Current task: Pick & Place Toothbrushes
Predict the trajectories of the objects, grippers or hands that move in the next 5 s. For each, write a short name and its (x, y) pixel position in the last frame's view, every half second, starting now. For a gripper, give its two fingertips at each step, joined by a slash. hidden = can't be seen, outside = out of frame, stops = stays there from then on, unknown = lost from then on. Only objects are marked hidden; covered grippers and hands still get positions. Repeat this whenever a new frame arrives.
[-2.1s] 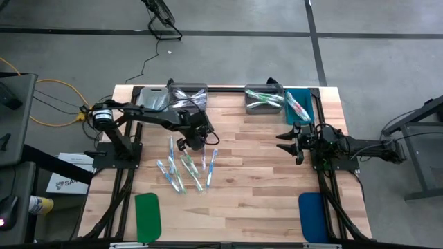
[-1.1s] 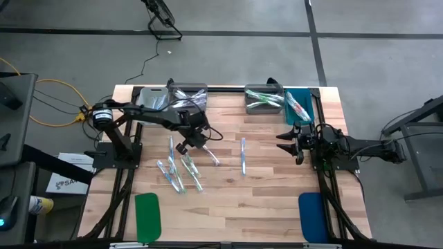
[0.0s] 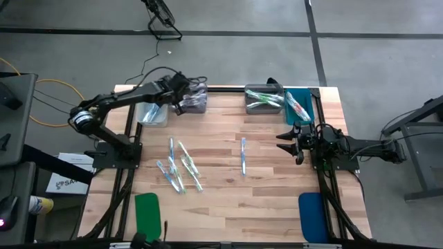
robot's left gripper: (179, 94)/(179, 95) (182, 94)/(182, 95) (183, 96)/(184, 98) (185, 89)/(188, 95) (211, 105)/(210, 110) (220, 118)/(217, 123) (210, 117)/(208, 122) (193, 117)/(193, 122) (177, 123)/(177, 129) (174, 124)/(174, 130) (174, 128)/(174, 134)
robot's right gripper: (276, 145)/(276, 137) (276, 145)/(276, 137) (276, 145)/(276, 137) (276, 145)/(276, 137) (276, 145)/(276, 137) (276, 145)/(276, 137) (276, 145)/(276, 137) (276, 140)/(276, 135) (265, 138)/(267, 136) (247, 150)/(248, 149) (242, 155)/(243, 155)

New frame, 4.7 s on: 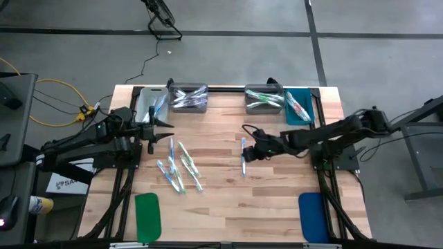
wrapped blue toothbrush: (243, 156) (243, 156) (243, 156) (243, 156) (243, 156) (245, 156) (238, 148) (220, 134) (206, 128) stops
robot's left gripper: (174, 127)/(174, 133) (174, 128)/(174, 134) (174, 128)/(174, 134) (174, 128)/(174, 134) (174, 128)/(174, 134) (174, 124)/(174, 130) (178, 115)/(178, 121) (193, 122)/(193, 128) (199, 121)/(199, 127) stops
robot's right gripper: (242, 154)/(242, 154) (244, 154)/(244, 154) (241, 153)/(242, 153) (240, 152)/(244, 151) (240, 156)/(245, 155) (244, 156)/(245, 155) (239, 147)/(240, 146) (215, 131)/(215, 131) (205, 127)/(205, 126) (202, 126)/(202, 126) (200, 124)/(200, 124)

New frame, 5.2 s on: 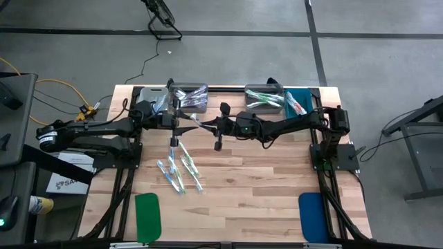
wrapped blue toothbrush: (203, 126) (203, 127) (204, 127) (186, 118) (169, 109) (155, 103) (153, 108) stops
robot's left gripper: (198, 120)/(198, 127) (203, 121)/(202, 126) (202, 123)/(202, 124) (186, 106)/(186, 106) (169, 97)/(169, 98) (167, 95)/(167, 95) (160, 97)/(160, 97) (159, 102)/(160, 103) (158, 99)/(163, 102) (164, 94)/(168, 98) (180, 103)/(181, 110)
robot's right gripper: (200, 124)/(200, 124) (201, 123)/(201, 122) (202, 127)/(203, 123) (228, 131)/(230, 128) (246, 131)/(248, 128) (257, 132)/(258, 129) (264, 131)/(265, 128) (264, 136)/(264, 132) (265, 135)/(265, 131) (266, 134)/(266, 131) (268, 134)/(269, 131)

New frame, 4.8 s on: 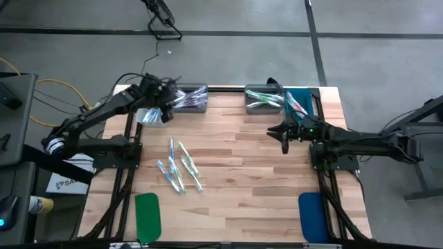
wrapped blue toothbrush: (168, 176) (168, 176) (168, 176) (168, 176) (168, 176) (168, 176) (168, 176) (168, 176) (168, 176) (164, 178) (158, 181)
robot's left gripper: (174, 98)/(176, 104) (183, 105)/(184, 111) (185, 109)/(185, 116) (188, 128)/(185, 134) (180, 129)/(180, 135) (168, 132)/(171, 137) (166, 137)/(171, 142) (169, 141)/(173, 145) (169, 142)/(174, 147) stops

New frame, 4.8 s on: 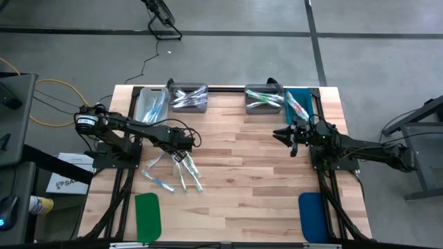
wrapped blue toothbrush: (162, 155) (166, 151) (171, 145) (170, 127) (161, 111) (156, 107) stops
robot's left gripper: (171, 144)/(172, 145) (177, 143)/(177, 143) (180, 136)/(180, 136) (179, 116)/(179, 116) (163, 98)/(163, 98) (155, 94)/(155, 94) (157, 97)/(157, 97) (157, 95)/(158, 96) (158, 101)/(159, 102) (154, 113)/(154, 113) (146, 118)/(146, 118)

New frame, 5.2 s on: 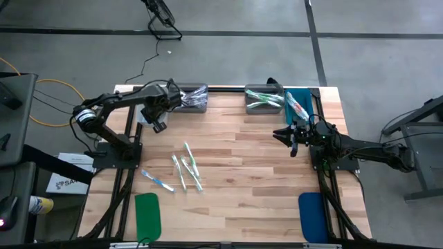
wrapped blue toothbrush: (158, 181) (158, 181) (158, 181) (158, 181) (158, 181) hidden hidden hidden hidden hidden (169, 109)
robot's left gripper: (147, 117)/(147, 117) (147, 117)/(147, 117) (150, 114)/(150, 114) (161, 127)/(160, 130) (167, 147)/(164, 151) (169, 159)/(163, 167) (166, 173)/(159, 180) (165, 177)/(158, 184) (164, 178)/(162, 180) (168, 189)/(168, 190) (190, 134)/(190, 134)

